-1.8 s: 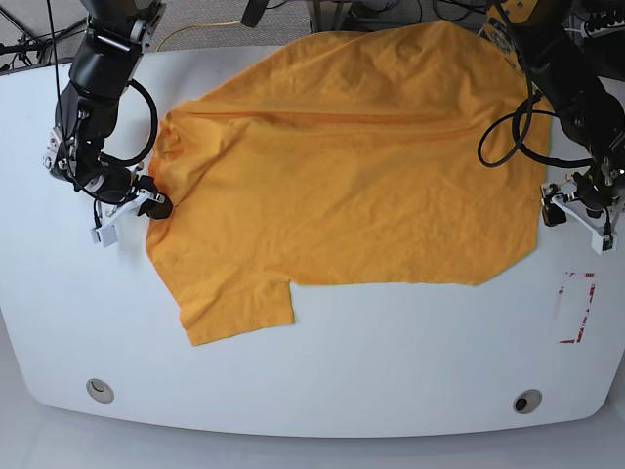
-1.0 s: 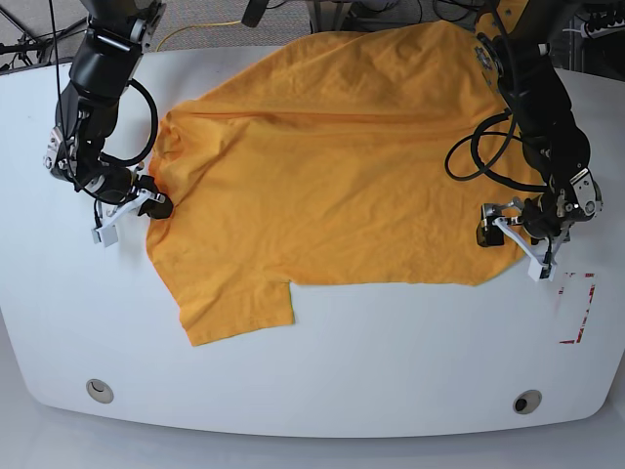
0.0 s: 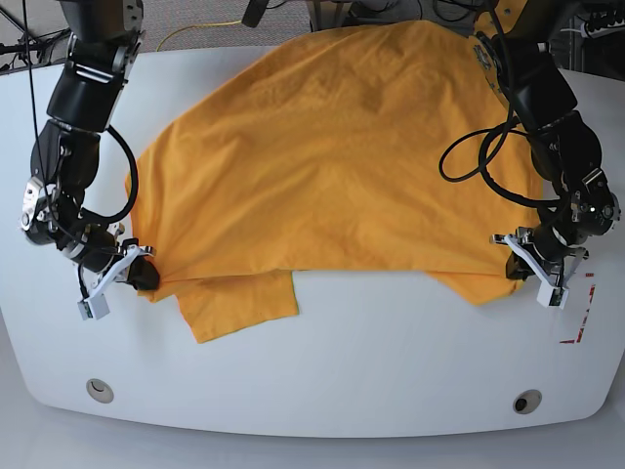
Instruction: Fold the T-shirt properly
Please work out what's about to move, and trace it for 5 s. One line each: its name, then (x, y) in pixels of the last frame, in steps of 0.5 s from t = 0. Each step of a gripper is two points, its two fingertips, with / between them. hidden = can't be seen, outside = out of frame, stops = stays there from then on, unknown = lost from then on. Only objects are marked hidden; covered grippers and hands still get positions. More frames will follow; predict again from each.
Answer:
orange T-shirt: (338, 176) (350, 283) (347, 430) (348, 342) (351, 259) (355, 227) (355, 213) (356, 206) (356, 205) (359, 203) (363, 200)
robot's left gripper: (514, 279)/(512, 279) (566, 387)/(565, 387) outside (571, 386)/(569, 386) (554, 230)/(552, 229) (562, 178)/(561, 178) (575, 172)/(542, 157) outside/(596, 184) (571, 189)/(535, 178) (547, 159)/(522, 150) (572, 153)/(549, 143)
robot's right gripper: (152, 280)/(151, 280) (124, 402)/(123, 402) outside (68, 378)/(68, 378) (134, 218)/(134, 218) (143, 140)/(142, 140) (161, 123)/(137, 130) (182, 127)/(153, 145) (191, 128)/(168, 141) (194, 126)/(192, 126) (170, 111)/(169, 112)

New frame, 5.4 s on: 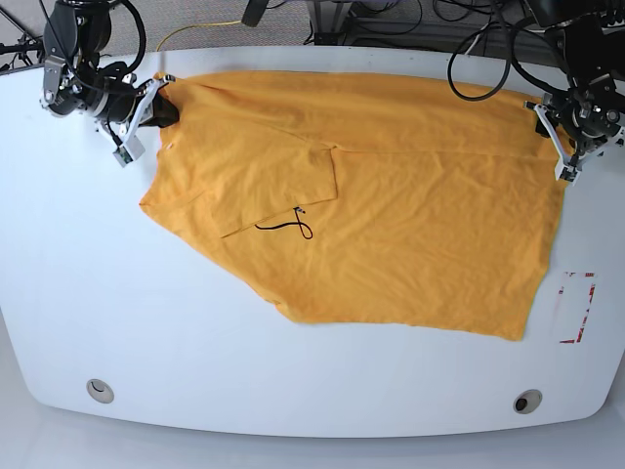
orange T-shirt: (365, 198) (367, 194) (338, 185) (337, 185) (337, 185) (337, 185) (337, 186) (337, 185) (340, 183) stops
robot's left gripper: (565, 144)/(543, 134) (607, 143)/(584, 131) (592, 149)/(568, 139) (594, 187)/(562, 175) (553, 246)/(517, 239) (545, 242)/(510, 239) (504, 243)/(470, 240) (510, 234)/(477, 231) (516, 230)/(484, 228) stops
robot's right gripper: (173, 119)/(172, 119) (157, 143)/(156, 143) (132, 137)/(131, 138) (136, 175)/(106, 187) (136, 237)/(110, 239) (156, 249)/(133, 249) (159, 252)/(158, 252) (147, 253)/(146, 253) (182, 197)/(181, 197) (178, 236)/(137, 247) (187, 245)/(160, 247)

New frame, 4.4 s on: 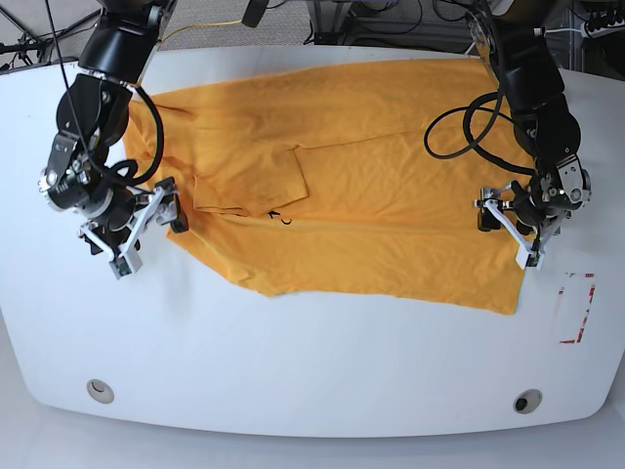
orange T-shirt: (342, 182) (342, 182) (342, 182) (340, 184) (336, 189) (335, 193) (335, 193) (335, 193) (335, 200) (336, 207) (343, 181)
robot's left gripper: (517, 230)/(484, 227) (517, 230)/(484, 227) (517, 230)/(484, 227) (517, 230)/(484, 227) (520, 242)/(486, 235) (567, 257)/(526, 268) (534, 270)/(497, 284) (514, 280)/(495, 288) (522, 294)/(521, 295) (530, 289)/(528, 289) (531, 248)/(529, 248)
robot's right gripper: (187, 228)/(146, 244) (182, 252)/(155, 254) (193, 244)/(185, 245) (161, 290)/(160, 290) (169, 338)/(168, 339) (170, 337)/(169, 337) (170, 331)/(168, 332) (168, 331)/(167, 332) (165, 344)/(164, 344) (144, 359)/(142, 360) (141, 266)/(140, 267)

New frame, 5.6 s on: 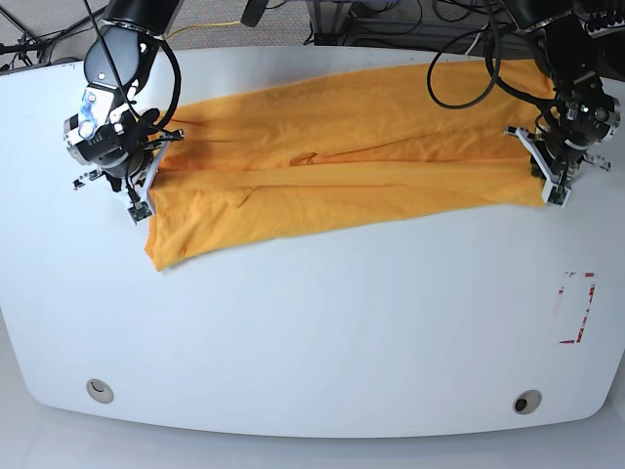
orange T-shirt: (346, 160) (348, 160) (348, 160) (348, 160) (348, 160) (348, 160) (350, 160) (361, 156) (371, 152) (377, 149) (379, 147)
robot's left gripper: (541, 187)/(538, 186) (563, 163)/(535, 153) (570, 196)/(541, 186) (563, 191)/(536, 185) (546, 191)/(519, 185) (519, 196)/(516, 195) (536, 186)/(526, 183) (546, 143)/(543, 141) (578, 151)/(553, 141) (591, 149)/(565, 141) (586, 139)/(560, 132)
robot's right gripper: (146, 185)/(145, 186) (152, 175)/(123, 185) (173, 204)/(143, 212) (217, 188)/(188, 198) (219, 186)/(191, 196) (218, 186)/(190, 196) (218, 186)/(190, 196) (218, 186)/(190, 196) (220, 182)/(192, 191) (230, 172)/(221, 174) (229, 140)/(224, 142)

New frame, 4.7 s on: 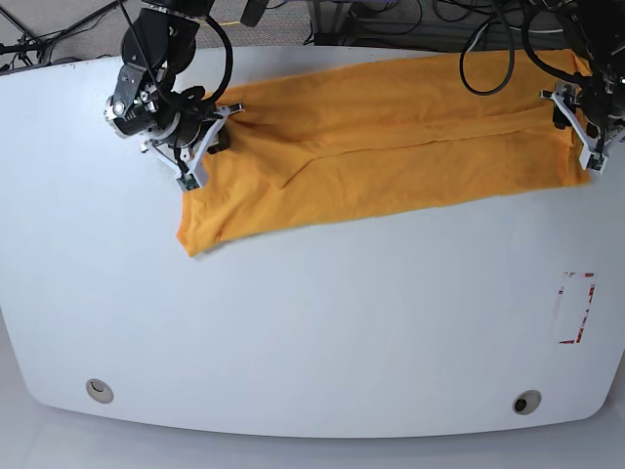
orange T-shirt: (379, 148) (379, 147) (379, 147) (348, 153) (332, 157) (334, 157) (334, 157) (334, 157) (331, 158) (323, 159) (306, 160)
robot's left gripper: (586, 141)/(560, 134) (585, 140)/(559, 133) (586, 143)/(560, 136) (585, 144)/(559, 137) (554, 158)/(523, 153) (542, 152)/(512, 147) (560, 134)/(533, 134) (532, 147)/(505, 147) (498, 144)/(494, 143) (507, 173)/(501, 171) (413, 196)/(408, 192)
robot's right gripper: (227, 156)/(222, 157) (239, 147)/(234, 149) (248, 200)/(244, 202) (185, 205)/(181, 206) (181, 206)/(177, 207) (184, 208)/(180, 208) stops

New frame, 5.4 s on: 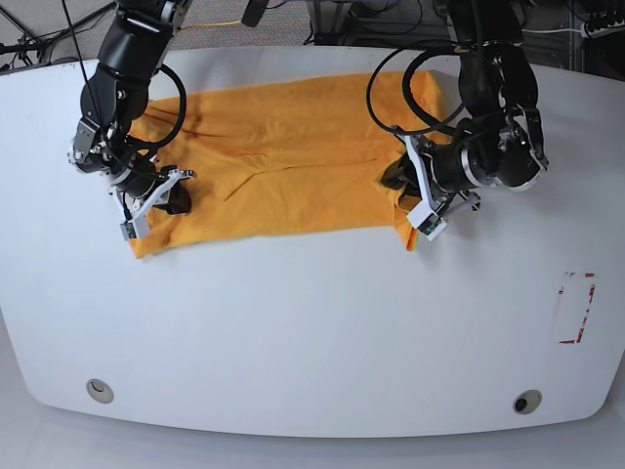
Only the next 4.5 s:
orange T-shirt: (285, 160) (289, 160) (293, 160) (295, 160) (296, 160) (297, 160) (298, 159) (298, 158) (298, 157) (276, 158)
robot's left gripper: (390, 194)/(385, 190) (339, 179)/(322, 155) (473, 197)/(450, 185) (483, 171)/(475, 168) (420, 171)/(413, 165) (423, 167)/(416, 159) (424, 169)/(417, 161) (366, 119)/(362, 109) (440, 151)/(434, 141) (443, 142)/(436, 134)
robot's right gripper: (186, 206)/(182, 206) (186, 206)/(182, 206) (186, 206)/(182, 206) (186, 206)/(183, 206) (193, 206)/(190, 206) (195, 206)/(192, 207) (196, 206)/(192, 207) (197, 207)/(193, 207) (191, 212)/(188, 212) (178, 214)/(144, 214)

